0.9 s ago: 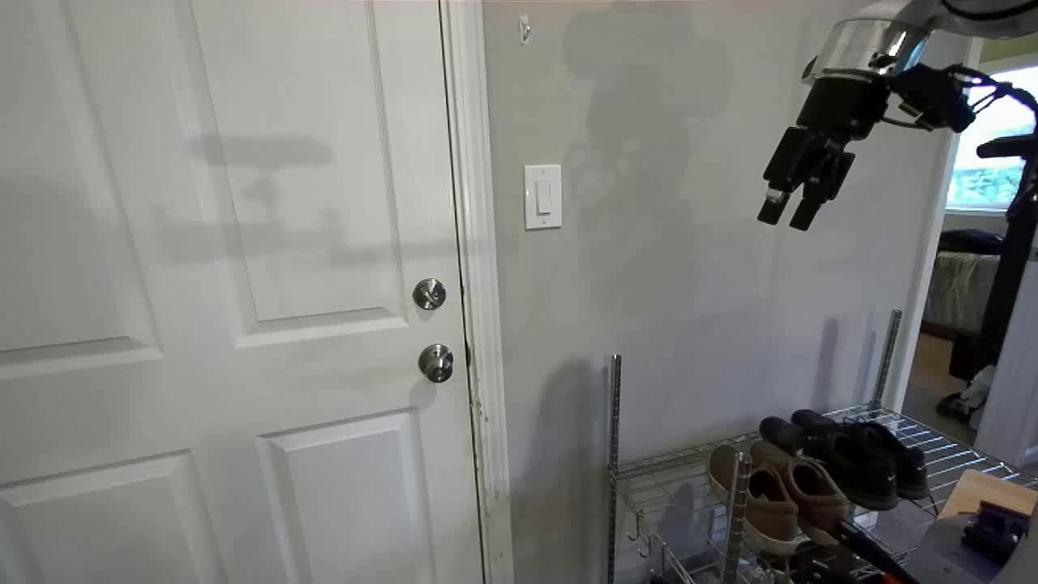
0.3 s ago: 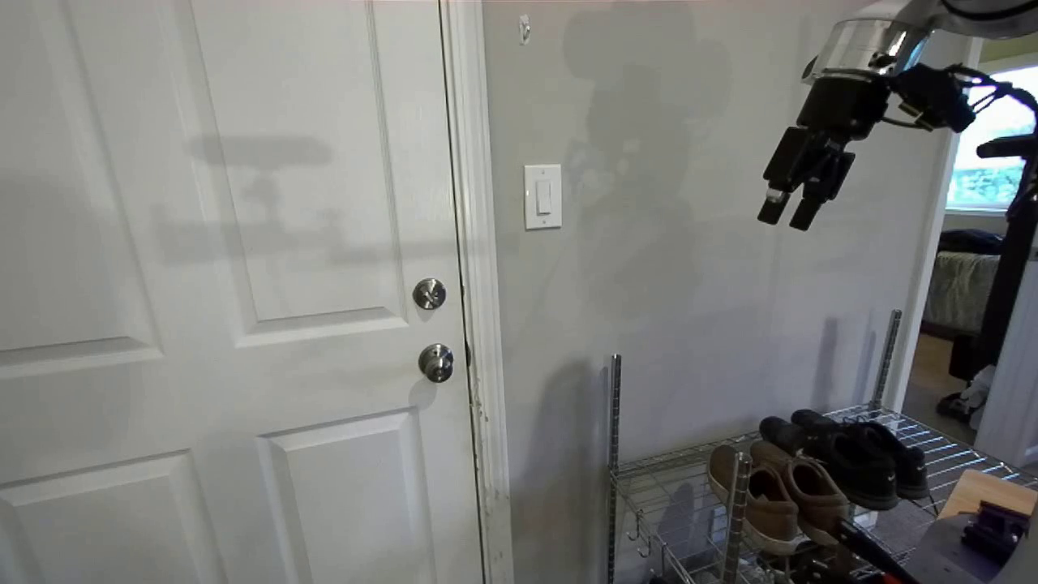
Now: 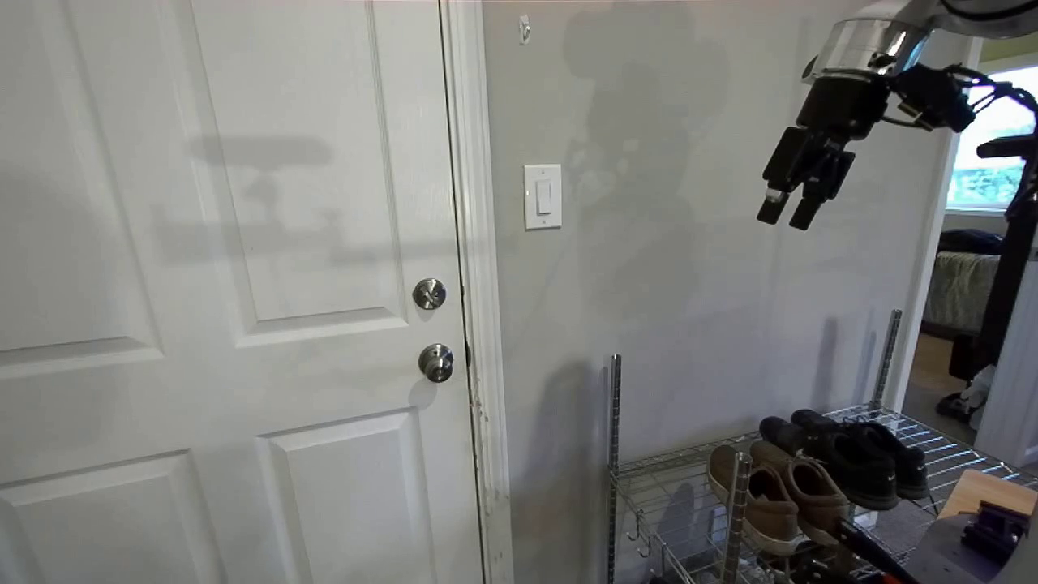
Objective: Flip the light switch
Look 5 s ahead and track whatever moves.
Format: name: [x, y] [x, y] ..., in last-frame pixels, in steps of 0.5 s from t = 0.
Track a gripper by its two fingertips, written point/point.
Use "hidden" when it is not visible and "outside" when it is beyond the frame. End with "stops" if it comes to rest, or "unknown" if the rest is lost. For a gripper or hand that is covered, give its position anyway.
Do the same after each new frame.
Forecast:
gripper: [798, 228]/[766, 223] [774, 234]/[739, 234] [725, 243]/[682, 245] [684, 233]/[636, 234] [663, 232]/[614, 234] [664, 236]/[614, 238] [665, 238]/[615, 240] [662, 233]/[613, 232] [638, 223]/[591, 223] [625, 218]/[580, 218] [616, 217]/[572, 217]

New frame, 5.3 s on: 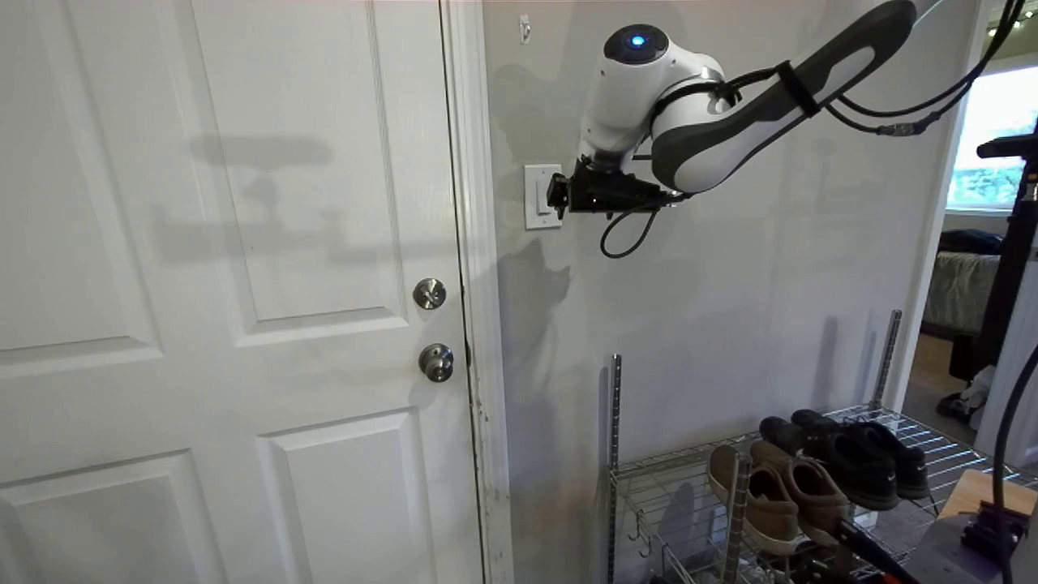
gripper: [607, 214]/[563, 214] [600, 212]/[557, 210] [596, 212]/[554, 209] [593, 210]/[551, 206] [585, 217]/[544, 211] [587, 219]/[546, 213] [601, 222]/[559, 215] [616, 216]/[571, 209] [609, 223]/[565, 217] [592, 216]/[549, 210] [582, 221]/[542, 215]

